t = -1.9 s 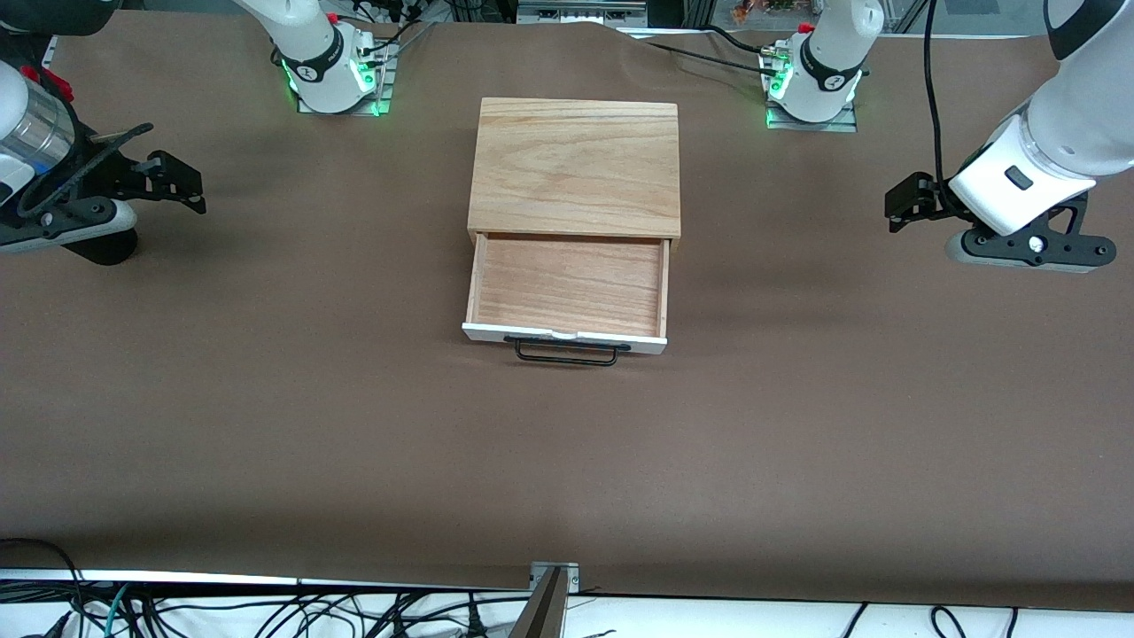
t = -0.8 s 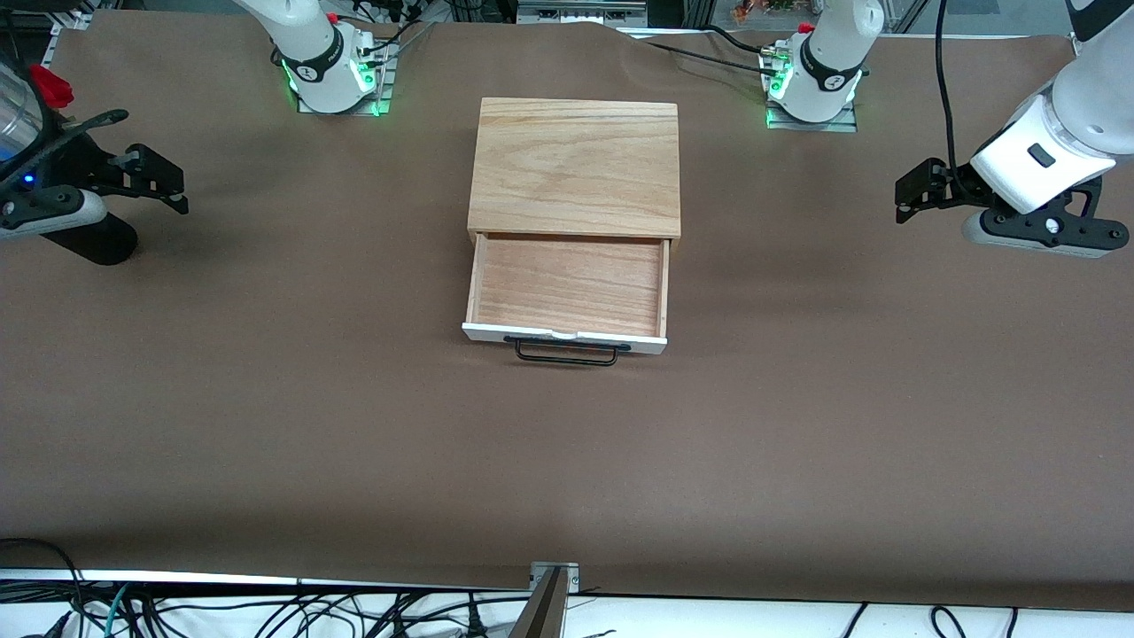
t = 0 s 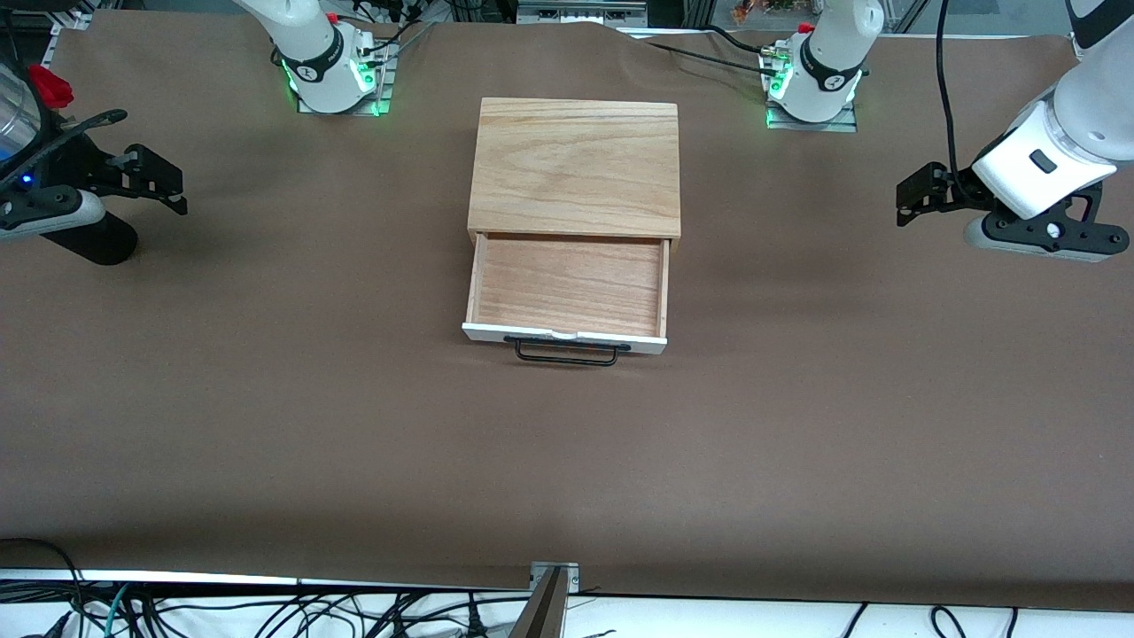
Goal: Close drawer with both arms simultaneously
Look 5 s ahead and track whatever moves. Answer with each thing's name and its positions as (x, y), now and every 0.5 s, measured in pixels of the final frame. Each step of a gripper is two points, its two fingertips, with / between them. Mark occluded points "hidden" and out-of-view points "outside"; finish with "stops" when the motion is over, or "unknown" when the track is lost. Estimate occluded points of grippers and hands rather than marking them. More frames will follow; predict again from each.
robot's left gripper: (900, 219)/(973, 228) (901, 219)/(974, 228) (894, 221)/(966, 232) (821, 255)/(882, 271) (742, 299)/(797, 317) (675, 332)/(726, 349) (619, 353)/(665, 368) (595, 350)/(639, 363) stops
robot's right gripper: (108, 224)/(181, 210) (106, 224)/(180, 210) (100, 222)/(175, 207) (128, 230)/(201, 213) (230, 247)/(285, 223) (366, 311)/(407, 295) (423, 347)/(457, 339) (470, 357)/(505, 349) (482, 350)/(518, 342) (487, 347)/(522, 340) (492, 343)/(526, 338)

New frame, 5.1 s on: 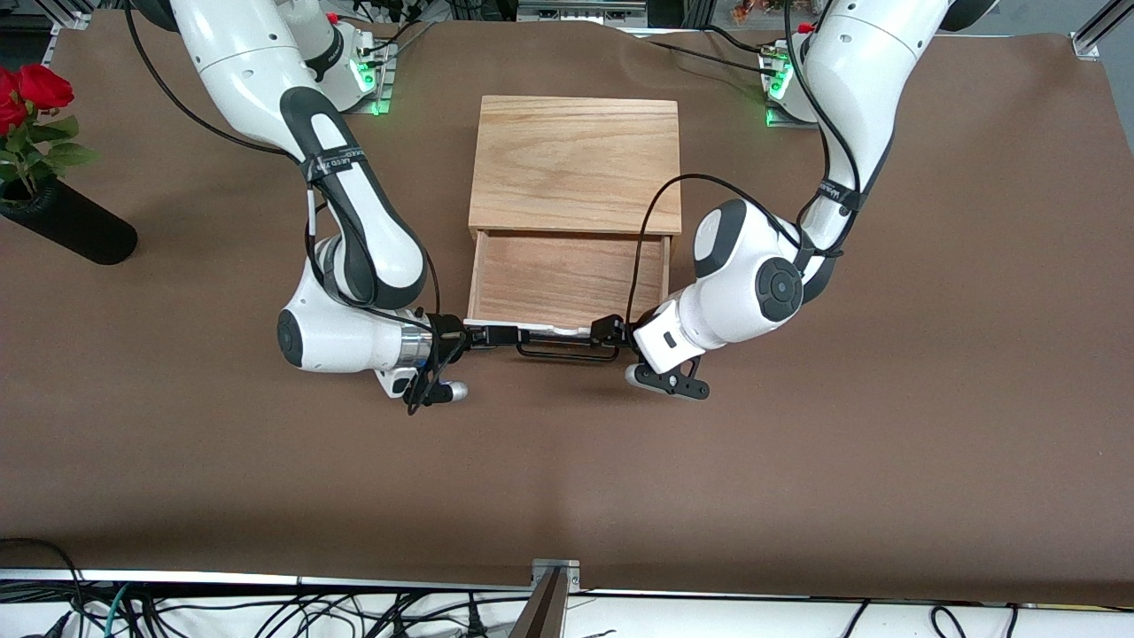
wooden drawer with white front: (569, 289) (569, 281) (570, 262) (571, 258) (571, 252) (571, 230) (572, 201) stops
robot's left gripper: (592, 342)/(636, 355) (592, 334)/(637, 345) (584, 313)/(629, 324) (583, 312)/(628, 322) (583, 305)/(628, 315) (583, 284)/(628, 295) (589, 250)/(634, 261) (597, 233)/(642, 244) (605, 235)/(650, 246) (654, 285)/(707, 299) (788, 319)/(857, 327)
robot's right gripper: (492, 342)/(527, 337) (497, 335)/(531, 334) (508, 313)/(543, 313) (508, 312)/(542, 308) (507, 310)/(541, 302) (506, 291)/(541, 281) (516, 262)/(551, 251) (520, 248)/(556, 237) (508, 254)/(543, 244) (413, 297)/(452, 288) (312, 320)/(365, 309)

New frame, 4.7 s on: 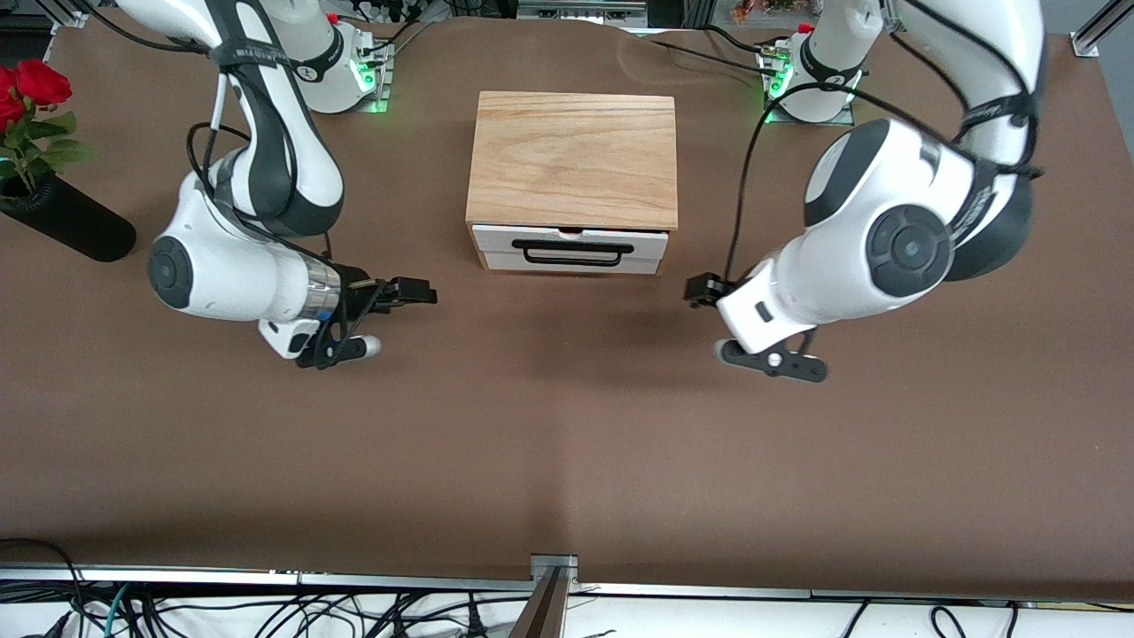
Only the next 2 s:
robot's left gripper: (693, 300)/(752, 314) (834, 292)/(908, 297) (881, 225)/(954, 230) (912, 228)/(984, 235) (909, 228)/(981, 235)
robot's right gripper: (390, 307)/(433, 297) (271, 309)/(329, 297) (166, 232)/(233, 222) (136, 206)/(207, 198) (138, 208)/(209, 199)

